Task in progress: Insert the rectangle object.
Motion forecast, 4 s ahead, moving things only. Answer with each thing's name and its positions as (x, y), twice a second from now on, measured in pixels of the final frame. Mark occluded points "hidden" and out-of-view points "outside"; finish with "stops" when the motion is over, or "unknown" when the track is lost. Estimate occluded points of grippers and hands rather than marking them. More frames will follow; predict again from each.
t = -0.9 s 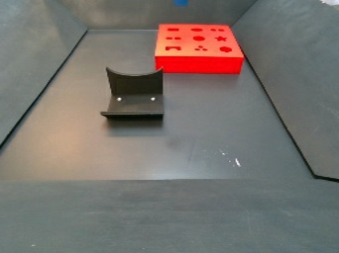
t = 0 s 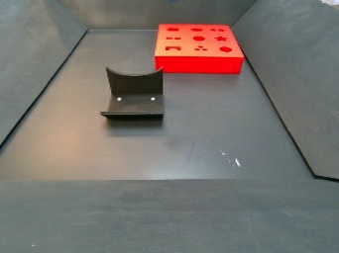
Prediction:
blue rectangular peg: (174, 1) (172, 7) (174, 12) (176, 14) (175, 14) stops

